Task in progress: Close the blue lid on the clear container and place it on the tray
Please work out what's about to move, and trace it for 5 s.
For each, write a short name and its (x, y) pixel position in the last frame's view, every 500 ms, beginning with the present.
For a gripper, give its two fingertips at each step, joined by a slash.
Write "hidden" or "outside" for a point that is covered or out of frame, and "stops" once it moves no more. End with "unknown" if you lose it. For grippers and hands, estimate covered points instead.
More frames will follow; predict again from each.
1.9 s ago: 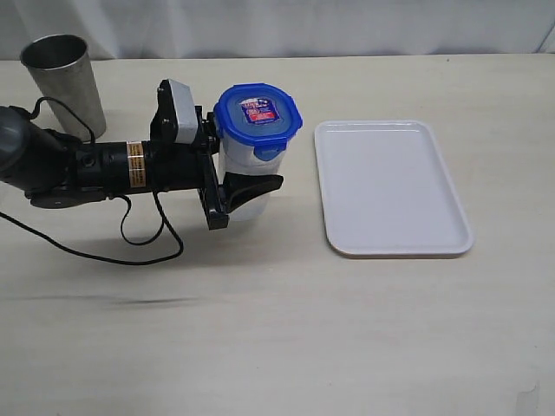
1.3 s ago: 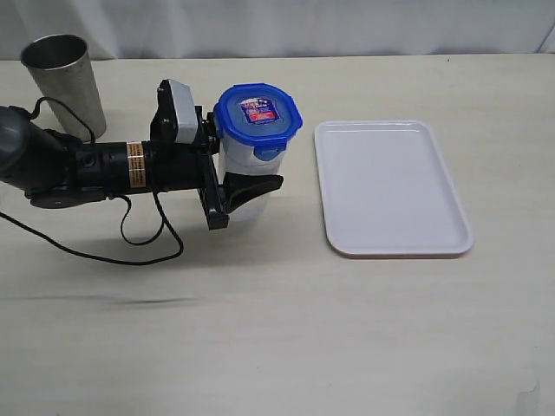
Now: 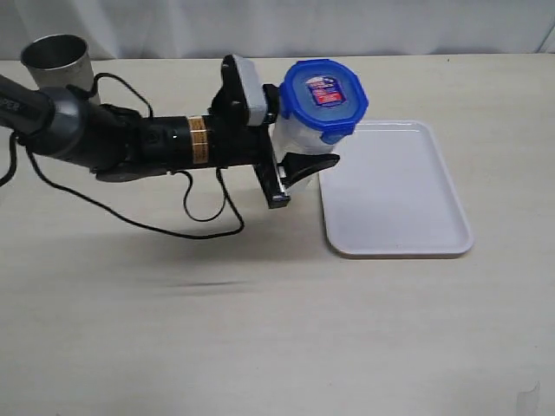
clear container with blue lid: (313, 121) (315, 127) (297, 126) (294, 118) (298, 115) (366, 95) (391, 94) (404, 111) (418, 132) (420, 135) (419, 142)
robot's left gripper: (321, 110)/(337, 159) (329, 103)/(321, 153) (301, 108)/(270, 145) (319, 110)/(282, 143) (321, 110)/(283, 141) (365, 114)/(360, 167) (385, 81)/(419, 109) (425, 106)/(459, 137) (420, 122)/(452, 153) (423, 126)/(454, 159) (413, 127)/(454, 176)

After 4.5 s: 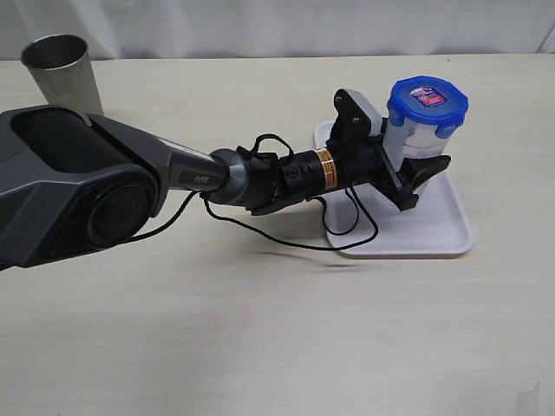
robot's left gripper: (423, 126)/(454, 159) (413, 127)/(454, 176) (393, 128)/(421, 178) (361, 120)/(382, 166) (351, 95)/(370, 142) (331, 79)/(348, 123) (326, 55)/(329, 65) (252, 7)/(252, 7) outside outside outside

